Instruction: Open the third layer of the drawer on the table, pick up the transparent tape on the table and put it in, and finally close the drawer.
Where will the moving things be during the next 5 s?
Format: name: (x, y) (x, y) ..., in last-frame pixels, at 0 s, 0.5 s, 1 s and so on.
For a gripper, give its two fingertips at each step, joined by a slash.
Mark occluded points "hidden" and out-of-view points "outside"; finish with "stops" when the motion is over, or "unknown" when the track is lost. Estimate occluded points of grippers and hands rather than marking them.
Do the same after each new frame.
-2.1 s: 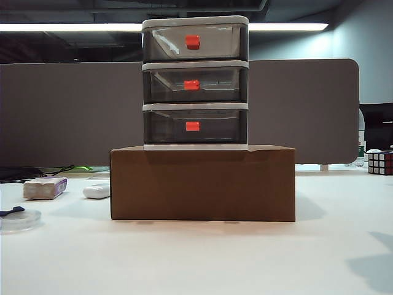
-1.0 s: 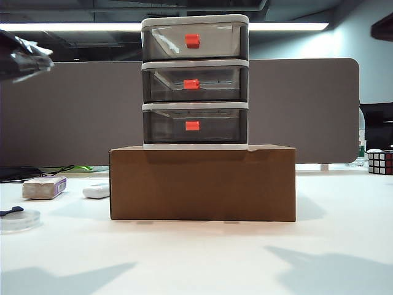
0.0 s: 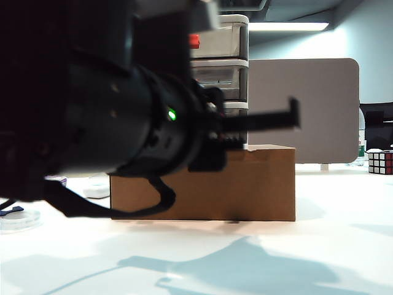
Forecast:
translucent drawer with red knob: (195, 127) (195, 127) (195, 127) (195, 127) (198, 127) (196, 127) (188, 126) (171, 124) stops
robot's left gripper: (204, 137)/(209, 137) (165, 135)/(203, 133) (178, 128)/(219, 119) (187, 130)/(211, 126) (191, 130)/(205, 127) (187, 132)/(192, 131) (180, 130)/(186, 130) (158, 133)/(164, 132) (126, 68)/(197, 52) outside outside
robot's right gripper: outside outside outside outside outside (233, 25)/(233, 25) (221, 50)/(221, 50) (220, 50)/(220, 50) (220, 49)/(220, 49) (218, 44)/(218, 44) (219, 45)/(219, 45)

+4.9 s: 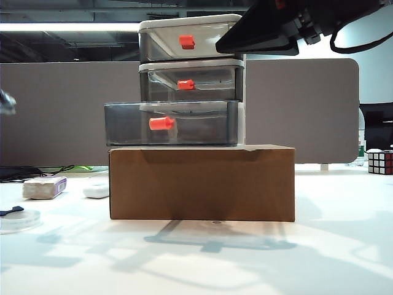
transparent tape roll: (17, 220) (17, 220) (17, 220) hidden hidden hidden (27, 211) (85, 151) (143, 91) (171, 77) (180, 105)
robot's left gripper: outside/(11, 106) outside outside/(13, 206) (1, 220)/(29, 231) (24, 217)/(52, 229) (19, 221)/(50, 230) (24, 224)/(43, 229) (38, 177)/(54, 182) (141, 35)/(155, 33) (181, 67)/(200, 70) (173, 79)/(201, 79)
robot's right gripper: (219, 44)/(219, 44) (219, 48)/(219, 48) (221, 57)/(221, 57) (222, 63)/(222, 63) (222, 63)/(222, 63) (222, 63)/(222, 63) (222, 62)/(222, 62) (222, 62)/(222, 62) (221, 55)/(221, 55) (226, 44)/(226, 44) (230, 45)/(230, 45)

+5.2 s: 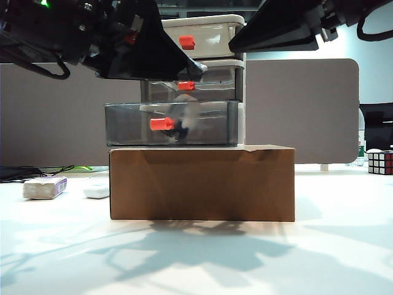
transparent tape roll: (183, 117) (177, 135) (180, 135) (188, 135) (195, 135) stops
translucent drawer with red knob: (171, 124) (171, 124) (175, 124) (184, 125) (192, 127) stops
robot's left gripper: (173, 79)/(199, 79) (141, 66)/(144, 63) (129, 113)/(131, 112) (151, 125)/(153, 125) (150, 121)/(153, 121) (79, 49)/(82, 48) (0, 78)/(3, 77) (14, 102)/(18, 101) outside outside outside
robot's right gripper: (232, 43)/(232, 43) (226, 5)/(226, 5) (185, 8)/(185, 8) (192, 35)/(192, 35) (194, 37)/(194, 37) outside (338, 23)/(338, 23) (338, 77)/(338, 77) (354, 96)/(354, 96) (369, 87)/(369, 87) outside

